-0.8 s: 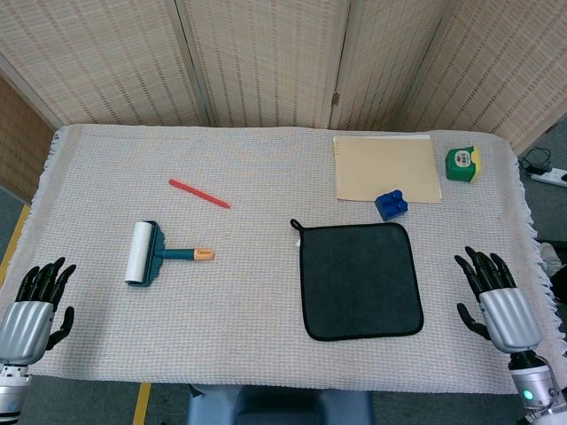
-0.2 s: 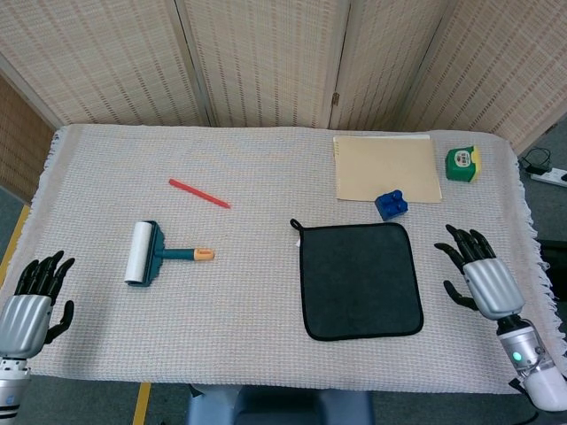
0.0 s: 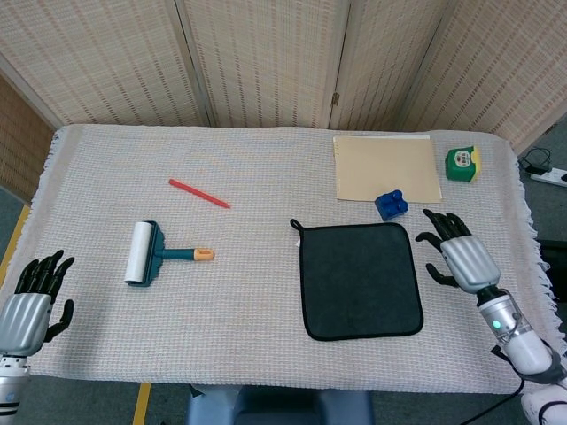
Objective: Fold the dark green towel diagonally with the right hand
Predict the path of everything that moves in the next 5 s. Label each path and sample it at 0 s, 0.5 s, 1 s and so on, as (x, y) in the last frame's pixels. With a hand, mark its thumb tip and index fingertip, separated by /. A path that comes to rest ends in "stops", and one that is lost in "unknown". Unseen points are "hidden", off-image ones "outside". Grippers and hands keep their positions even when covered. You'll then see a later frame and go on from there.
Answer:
dark green and yellow towel: (360, 281) (360, 281) (360, 281) (360, 281) (360, 281) (360, 281) (360, 281) (364, 284) (370, 289) (374, 293) (378, 295)
left robot hand: (69, 301)/(73, 259) (54, 296)/(54, 253) (46, 293)/(44, 251) (44, 293)/(41, 250) (42, 292)/(39, 249) (41, 291)/(38, 248) (41, 291)/(39, 248) (46, 292)/(45, 250) (50, 294)/(49, 251) (53, 294)/(53, 251) (56, 293)/(56, 251)
right robot hand: (429, 265)/(417, 239) (370, 237)/(359, 219) (327, 233)/(318, 219) (305, 232)/(300, 223) (301, 231)/(299, 226) (301, 230)/(300, 226) (307, 231)/(305, 228) (341, 257)/(339, 254) (375, 291)/(372, 288) (394, 310)/(392, 307) (410, 321)/(408, 317)

